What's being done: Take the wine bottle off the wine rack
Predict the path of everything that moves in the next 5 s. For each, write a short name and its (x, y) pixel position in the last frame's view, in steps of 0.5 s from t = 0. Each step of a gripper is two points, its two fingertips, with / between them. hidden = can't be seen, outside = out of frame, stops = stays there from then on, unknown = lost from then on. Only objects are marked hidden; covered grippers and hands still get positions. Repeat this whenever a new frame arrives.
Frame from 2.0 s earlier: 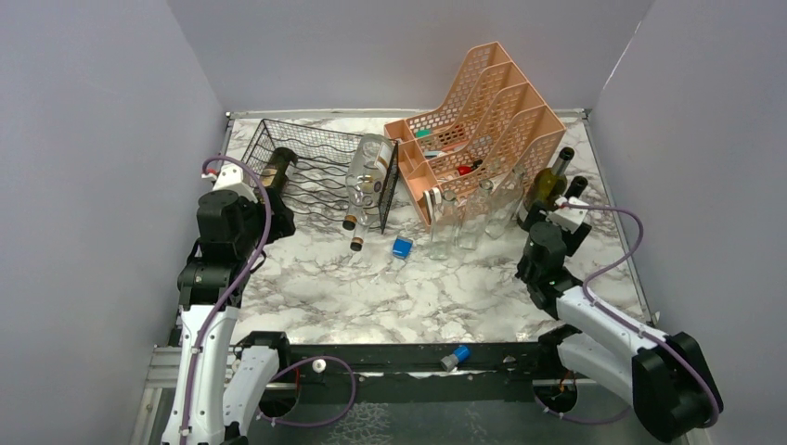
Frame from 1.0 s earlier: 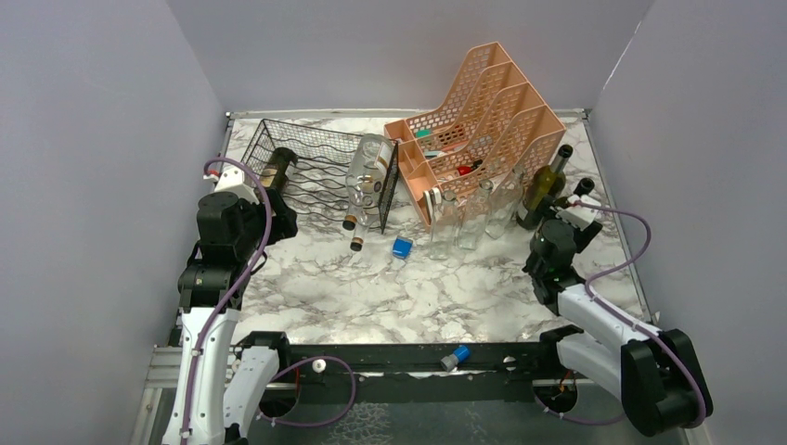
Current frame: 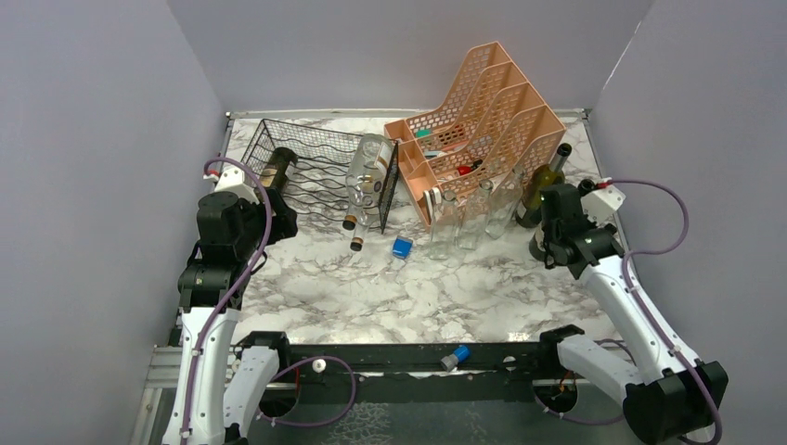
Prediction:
robot's left gripper: (263, 219)/(295, 211) (267, 220)/(298, 212) (275, 233)/(305, 220) (242, 246)/(261, 223) (235, 238)/(256, 218) (251, 230)/(266, 216) (268, 228)/(275, 221) (286, 241)/(290, 234) (285, 243)/(290, 233) (278, 241)/(288, 224) (253, 255)/(271, 229)
robot's right gripper: (550, 214)/(581, 241) (536, 215)/(572, 236) (484, 238)/(508, 207) (471, 268)/(487, 227) (473, 276)/(489, 233) (475, 277)/(492, 233) (473, 276)/(490, 233) (469, 274)/(486, 232) stops

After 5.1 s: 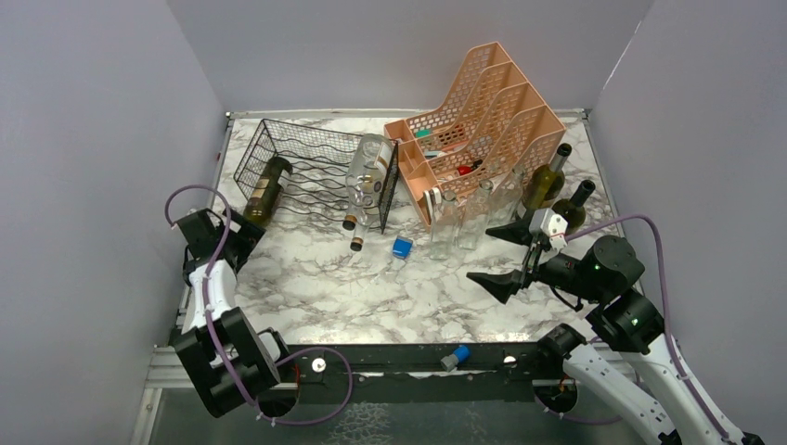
dark wine bottle with brown label: (266, 194) (267, 193) (271, 188) (275, 187) (275, 192) (273, 200) (273, 205) (272, 213) (291, 224) (305, 233) (304, 237)
robot's left gripper: (244, 257)/(263, 229) (233, 253)/(257, 230) (257, 236)/(270, 226) (269, 228)/(278, 221) (278, 232)/(283, 227) (279, 240)/(284, 233) (278, 242)/(283, 234) (273, 247)/(281, 240) (274, 238)/(285, 234) (278, 239)/(289, 237) (280, 240)/(292, 240)
robot's right gripper: (467, 272)/(484, 231) (467, 272)/(484, 231) (467, 272)/(484, 231) (465, 270)/(482, 230) (464, 270)/(481, 229) (456, 269)/(471, 230) (449, 261)/(463, 223) (440, 247)/(455, 212) (400, 235)/(413, 201) (338, 267)/(348, 228) (302, 259)/(307, 218)

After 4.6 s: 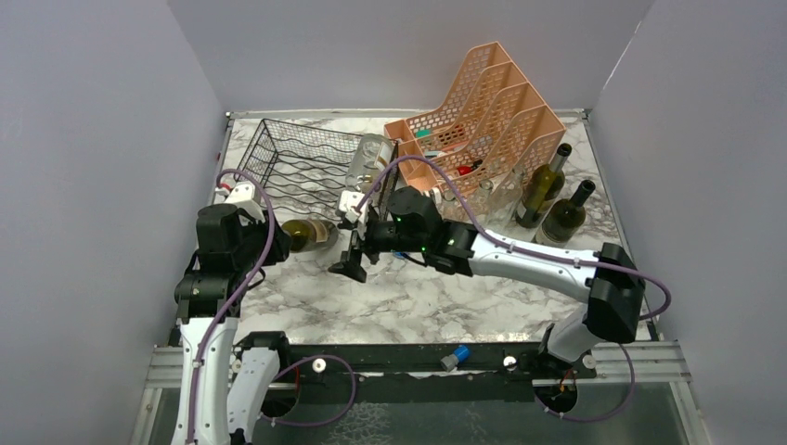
dark wine bottle with brown label: (305, 235) (304, 237) (304, 240) (311, 251) (333, 269) (373, 276) (422, 272) (463, 267) (484, 259) (500, 251) (508, 240)
robot's left gripper: (279, 239)/(290, 238) (281, 240)/(293, 240) (282, 241)/(294, 241) (266, 224)/(305, 228) (243, 196)/(289, 199) (255, 213)/(297, 211) (260, 215)/(300, 211) stops
robot's right gripper: (329, 267)/(338, 226) (298, 260)/(303, 219) (290, 264)/(294, 225) (289, 263)/(295, 230) (312, 284)/(317, 256) (357, 289)/(360, 256) (409, 281)/(429, 256) (447, 260)/(476, 249) (465, 251)/(498, 246) (487, 230)/(520, 234) (497, 220)/(530, 226)

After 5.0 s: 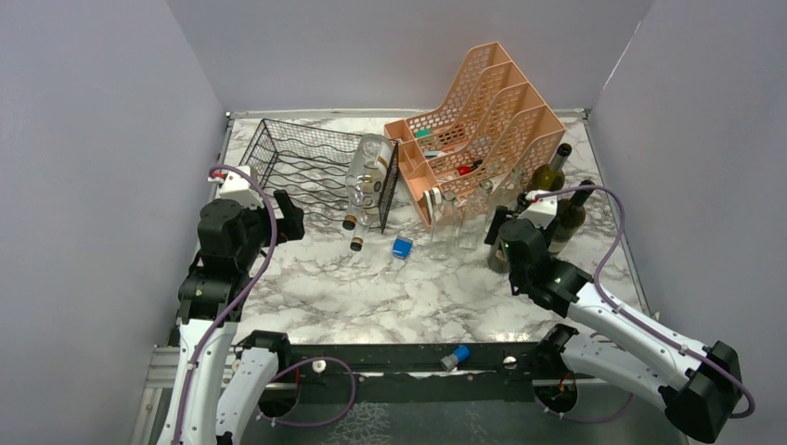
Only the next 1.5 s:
robot's left gripper: (262, 214)/(301, 209) (263, 215)/(302, 209) (268, 209)/(306, 203) (251, 135)/(293, 129)
robot's right gripper: (498, 219)/(531, 226) (503, 218)/(537, 228) (510, 213)/(548, 226) (544, 187)/(588, 190)

